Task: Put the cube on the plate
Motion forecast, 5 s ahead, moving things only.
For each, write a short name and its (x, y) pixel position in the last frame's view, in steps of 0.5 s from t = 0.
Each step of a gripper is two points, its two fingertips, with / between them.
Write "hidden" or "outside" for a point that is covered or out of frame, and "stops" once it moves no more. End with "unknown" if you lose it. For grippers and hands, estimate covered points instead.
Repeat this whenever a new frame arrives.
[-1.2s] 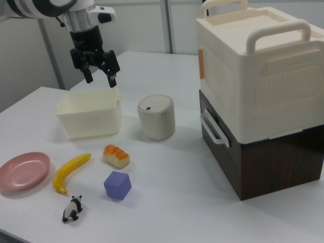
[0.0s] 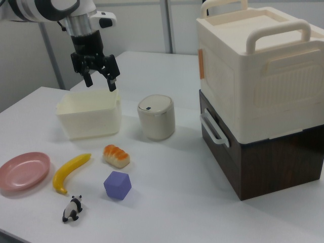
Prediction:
purple cube: (117, 185) (117, 185) (117, 185) (117, 185) (117, 185) (112, 182) (96, 170) (78, 159) (44, 158) (24, 157) (28, 160)
gripper: (114, 90)/(92, 87) (114, 98)/(93, 94) (115, 118)/(94, 114) (122, 146)/(100, 142) (128, 171)/(105, 168) (130, 189)/(108, 185) (123, 183)/(108, 182) (83, 159)/(70, 160) (38, 154)/(24, 157) (33, 155)/(15, 159) (39, 135)/(17, 140)

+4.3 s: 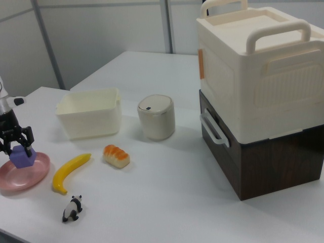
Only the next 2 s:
purple cube: (23, 156) (26, 159) (30, 162) (32, 164) (32, 164)
gripper: (31, 157)/(15, 161) (34, 145)/(11, 150) (83, 114)/(63, 115) (102, 95)/(84, 92) (103, 95)/(84, 91)

